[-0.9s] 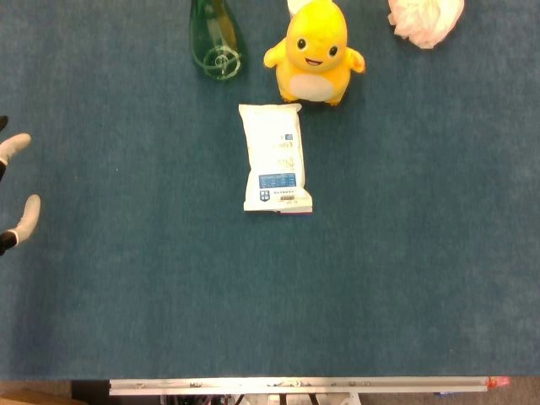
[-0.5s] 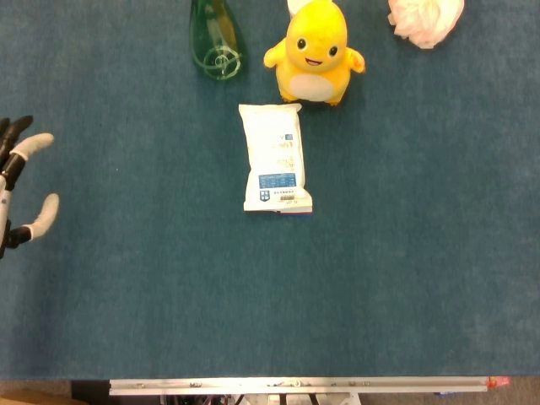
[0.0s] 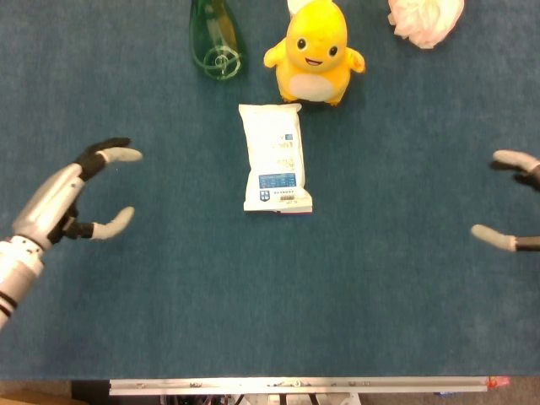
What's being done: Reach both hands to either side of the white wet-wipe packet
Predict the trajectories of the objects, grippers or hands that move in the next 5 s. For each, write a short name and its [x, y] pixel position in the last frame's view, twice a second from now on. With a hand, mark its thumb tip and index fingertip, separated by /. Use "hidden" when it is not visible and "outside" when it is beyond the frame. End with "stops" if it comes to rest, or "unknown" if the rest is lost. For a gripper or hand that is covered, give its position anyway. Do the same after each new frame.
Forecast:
left robot hand: [131, 209]/[139, 155] [186, 210]/[196, 165] [230, 201]/[246, 161] [235, 197]/[246, 155] [249, 200]/[259, 157] [263, 203]/[273, 161] [267, 203]/[276, 160] [264, 201]/[272, 158] stops
right robot hand: [474, 229]/[496, 155] [428, 220]/[429, 172] [419, 213]/[417, 168] [412, 215]/[416, 165] [398, 214]/[405, 163] [388, 212]/[396, 162] [374, 209]/[383, 161] [356, 208]/[365, 160] [343, 208]/[352, 159] stops

